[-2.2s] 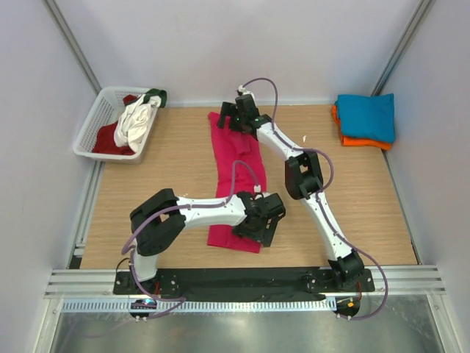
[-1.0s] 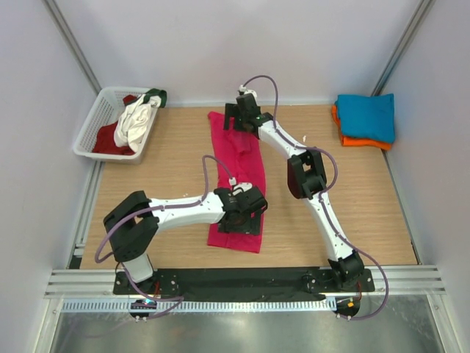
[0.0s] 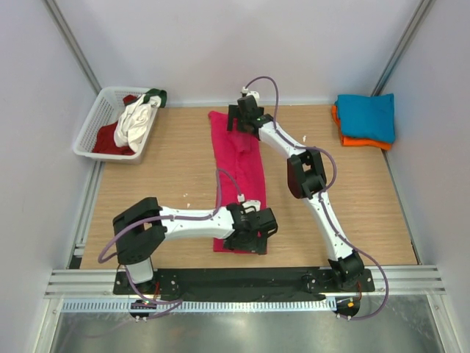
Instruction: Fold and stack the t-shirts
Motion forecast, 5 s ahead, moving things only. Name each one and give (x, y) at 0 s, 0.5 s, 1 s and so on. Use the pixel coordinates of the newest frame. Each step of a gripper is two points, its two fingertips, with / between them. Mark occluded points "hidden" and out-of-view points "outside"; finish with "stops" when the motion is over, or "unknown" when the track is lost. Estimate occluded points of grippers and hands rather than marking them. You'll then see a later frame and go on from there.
pink t-shirt: (239, 183) (239, 183) (239, 183) (239, 183) (239, 183) (239, 183) (238, 176) (236, 166) (236, 160) stops
robot's left gripper: (235, 249)/(259, 252) (200, 198)/(223, 187) (198, 231)/(215, 222) (205, 244)/(220, 237) (212, 246)/(224, 242) (218, 246)/(218, 245) (223, 235)/(223, 235) (213, 199)/(213, 199) (216, 177)/(217, 177) (216, 172)/(217, 171) (214, 170)/(214, 170)
robot's right gripper: (229, 127)/(249, 128) (240, 93)/(263, 96) (268, 217)/(287, 225) (262, 233)/(275, 239) (264, 249)/(275, 253) (263, 250)/(267, 252) (259, 240)/(259, 240) (261, 195)/(261, 195) (260, 171)/(260, 171) (259, 167)/(259, 167) (258, 165)/(258, 165)

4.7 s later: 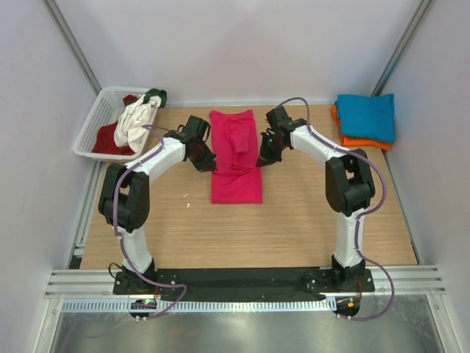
robot's left gripper: (215, 169)/(215, 169) (216, 167)/(216, 167) (217, 162)/(217, 162) (218, 158)/(218, 158) (209, 148)/(224, 137) (221, 167)/(238, 154) (224, 162)/(236, 147) (221, 146)/(233, 132) (207, 153)/(224, 143) (207, 194)/(221, 186) (214, 190)/(217, 188)
robot's right gripper: (258, 166)/(258, 166) (259, 163)/(259, 163) (257, 158)/(257, 158) (256, 154)/(256, 154) (246, 135)/(260, 139) (243, 153)/(260, 161) (240, 146)/(255, 156) (238, 138)/(253, 149) (247, 146)/(265, 155) (258, 188)/(274, 193) (258, 190)/(263, 192)

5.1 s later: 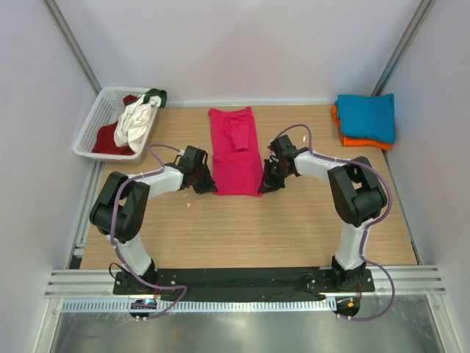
pink t-shirt: (236, 153) (236, 170) (234, 174) (236, 169) (238, 168) (236, 162) (235, 159) (232, 146) (238, 161) (242, 188) (243, 192)
robot's left gripper: (216, 189)/(216, 189) (210, 206)/(210, 206) (201, 200)/(202, 200) (205, 165)/(205, 165) (211, 160)/(211, 160) (208, 153)/(208, 152) (207, 145)/(207, 145) (204, 129)/(204, 129) (219, 178)/(219, 178) (219, 221)/(234, 222) (202, 185)/(223, 181)
robot's right gripper: (259, 192)/(260, 192) (261, 213)/(261, 213) (260, 199)/(260, 199) (260, 161)/(260, 161) (262, 156)/(262, 156) (255, 145)/(255, 145) (255, 141)/(255, 141) (254, 128)/(254, 128) (276, 177)/(276, 177) (286, 224)/(299, 227) (270, 189)/(283, 192)

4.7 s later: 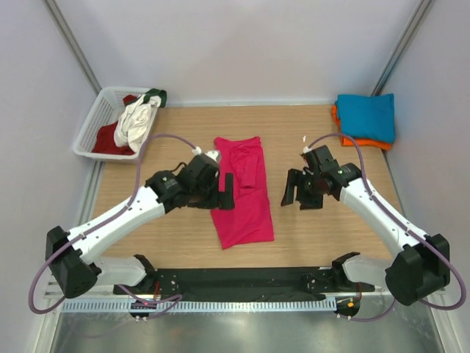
robot's left gripper: (208, 204)/(233, 205) (207, 197)/(223, 192) (209, 213)/(223, 206) (210, 213)/(225, 206) (220, 205)/(220, 205) (226, 185)/(226, 185) (219, 193)/(224, 192) (208, 188)/(230, 182) (232, 212)/(237, 210) (229, 217)/(233, 215) (210, 215)/(223, 213)
robot's right gripper: (282, 204)/(300, 208) (264, 188)/(274, 190) (257, 187)/(267, 189) (259, 187)/(259, 187) (261, 184)/(261, 184) (265, 177)/(265, 177) (264, 186)/(270, 186) (262, 173)/(279, 174) (268, 214)/(271, 215) (261, 216)/(264, 216) (256, 215)/(262, 216)

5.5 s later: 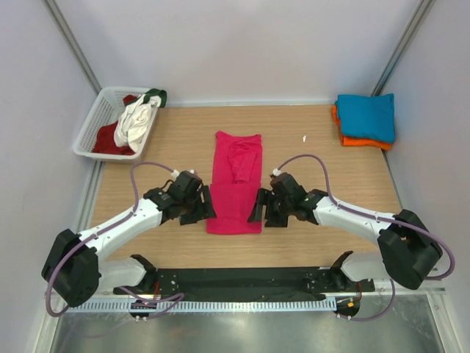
pink t-shirt: (236, 185) (236, 185) (237, 185) (237, 180) (236, 167) (237, 160) (236, 156) (235, 153) stops
robot's left gripper: (198, 220)/(215, 215) (208, 230)/(221, 223) (214, 228)/(215, 228) (211, 223)/(211, 223) (211, 174)/(211, 174) (219, 150)/(219, 150) (217, 147)/(217, 146) (207, 143)/(220, 130) (211, 135)/(227, 121) (222, 141)/(234, 127) (216, 124)/(225, 110)
robot's right gripper: (249, 220)/(265, 224) (252, 227)/(264, 231) (255, 229)/(256, 229) (258, 230)/(259, 230) (255, 175)/(255, 175) (263, 148)/(263, 148) (255, 139)/(255, 139) (243, 123)/(257, 130) (242, 117)/(254, 126) (236, 122)/(247, 132) (235, 118)/(245, 127)

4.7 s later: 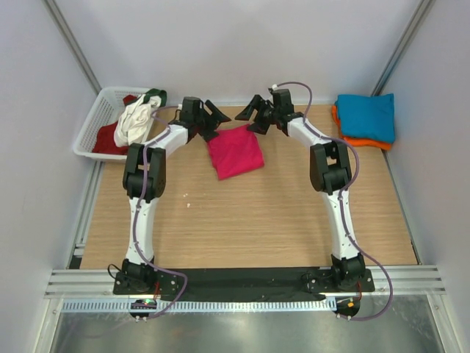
robot's left gripper: (219, 133)/(229, 120) (215, 126)/(225, 114) (202, 98)/(212, 91) (220, 122)/(220, 122) (218, 125)/(218, 125) (205, 120)/(218, 113) (178, 134)/(198, 125) (169, 165)/(192, 156) (167, 171)/(190, 162) (164, 173)/(188, 165) (162, 173)/(186, 166)
robot's right gripper: (235, 119)/(246, 129) (237, 116)/(248, 125) (255, 112)/(264, 116) (259, 155)/(259, 156) (261, 168)/(261, 168) (252, 139)/(267, 142) (255, 126)/(276, 132) (257, 148)/(277, 155) (258, 152)/(278, 157) (249, 152)/(266, 156) (254, 155)/(254, 155)

